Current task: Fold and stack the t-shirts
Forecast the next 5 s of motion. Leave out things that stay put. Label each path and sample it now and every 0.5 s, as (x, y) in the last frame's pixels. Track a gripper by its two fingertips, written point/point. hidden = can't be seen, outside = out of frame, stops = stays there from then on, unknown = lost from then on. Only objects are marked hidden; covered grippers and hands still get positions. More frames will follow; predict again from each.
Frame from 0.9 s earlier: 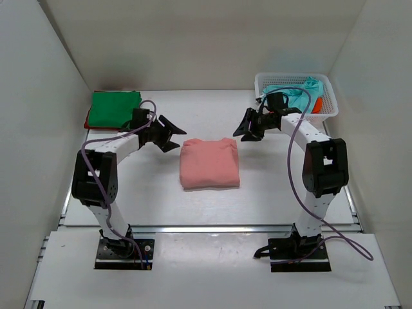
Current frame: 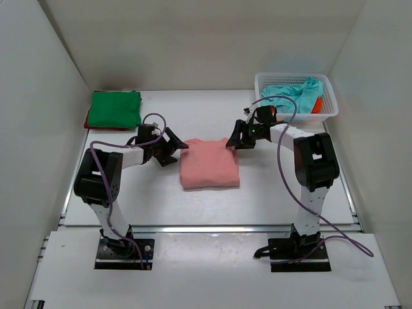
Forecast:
folded pink t-shirt: (209, 164) (209, 162) (213, 152) (214, 152) (214, 152) (213, 154) (193, 154) (161, 130) (139, 108) (124, 103) (114, 102)
robot's left gripper: (177, 160)/(188, 147) (184, 150)/(184, 150) (183, 138)/(192, 126) (180, 149)/(192, 138) (186, 145)/(204, 140) (187, 147)/(206, 148) (184, 153)/(187, 153) (148, 105)/(151, 105) (109, 92)/(112, 91) (99, 88)/(102, 87) (85, 92)/(102, 83)
robot's right gripper: (228, 145)/(234, 146) (228, 143)/(228, 143) (236, 130)/(236, 130) (240, 132)/(247, 134) (246, 139)/(252, 141) (256, 138)/(263, 140) (261, 134)/(267, 136) (260, 134)/(265, 137) (247, 142)/(253, 143) (242, 144)/(248, 146) (237, 147)/(243, 149)

